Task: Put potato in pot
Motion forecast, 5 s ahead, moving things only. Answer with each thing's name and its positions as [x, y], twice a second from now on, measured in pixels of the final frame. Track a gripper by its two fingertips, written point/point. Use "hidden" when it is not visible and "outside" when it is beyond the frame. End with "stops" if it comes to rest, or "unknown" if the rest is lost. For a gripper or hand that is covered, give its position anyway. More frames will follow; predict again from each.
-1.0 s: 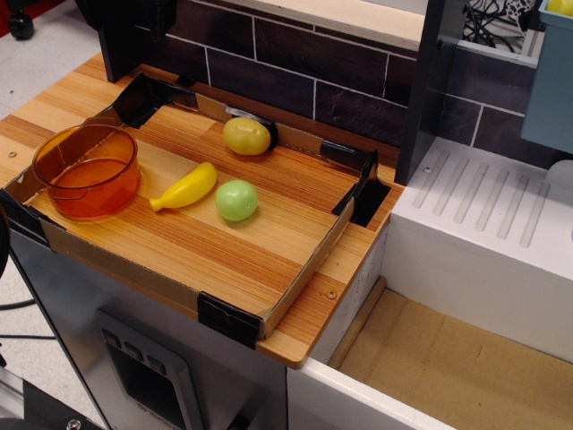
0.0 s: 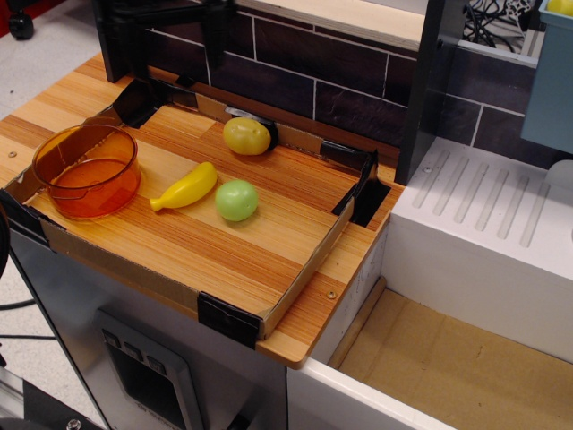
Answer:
yellow toy potato: [247, 136] [247, 136] [247, 136] [247, 136] [247, 136] [238, 144] [239, 145] [241, 133] [243, 115] [168, 83] [36, 74]
black robot gripper: [139, 78]/[217, 68] [175, 96]/[230, 62] [197, 102]/[242, 64] [203, 122]/[248, 90] [213, 148]/[257, 119] [219, 164]/[266, 143] [225, 165]/[266, 148] [228, 152]/[264, 133] [228, 133]/[263, 111] [148, 98]/[188, 77] [11, 92]/[61, 64]

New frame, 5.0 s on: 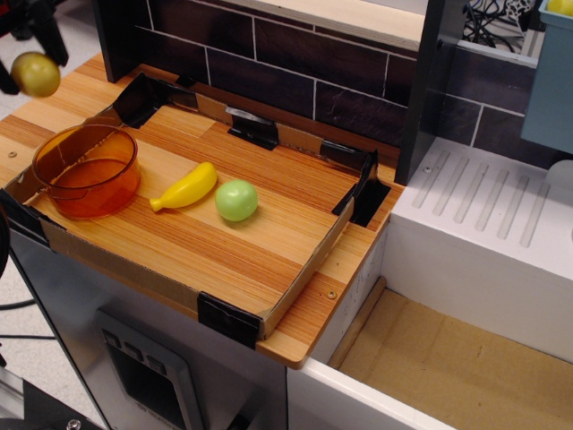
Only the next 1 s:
yellow toy potato: [36, 74] [55, 136] [81, 182]
black robot gripper: [11, 92]/[61, 64] [28, 144]/[81, 118] [44, 145]/[107, 112]

